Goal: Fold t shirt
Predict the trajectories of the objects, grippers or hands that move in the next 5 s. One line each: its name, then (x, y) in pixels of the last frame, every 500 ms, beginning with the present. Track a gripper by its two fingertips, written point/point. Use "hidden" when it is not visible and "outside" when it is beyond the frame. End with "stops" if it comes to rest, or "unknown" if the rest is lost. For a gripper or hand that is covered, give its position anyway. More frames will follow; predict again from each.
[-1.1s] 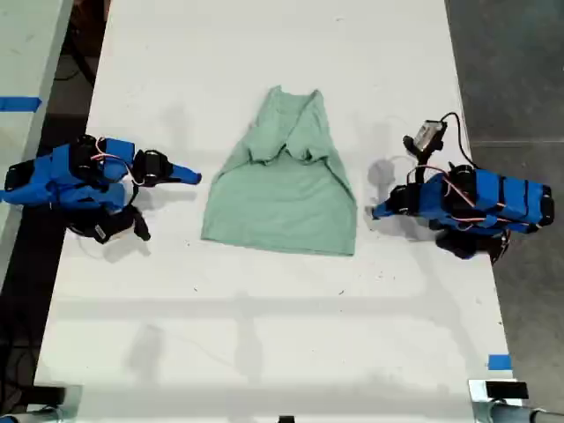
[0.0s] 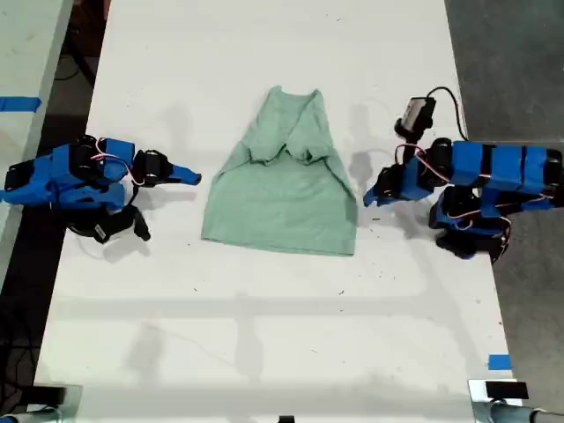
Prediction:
green t-shirt: (284, 186) (284, 186) (301, 194) (303, 195) (299, 193) stops
robot's right gripper: (380, 201)/(373, 199) (363, 217)/(354, 216) (391, 222)/(389, 222) (351, 211)/(349, 211) (317, 223)/(309, 224) (332, 210)/(322, 212) (382, 213)/(381, 213) (381, 216)/(381, 216) (382, 217)/(382, 217) stops

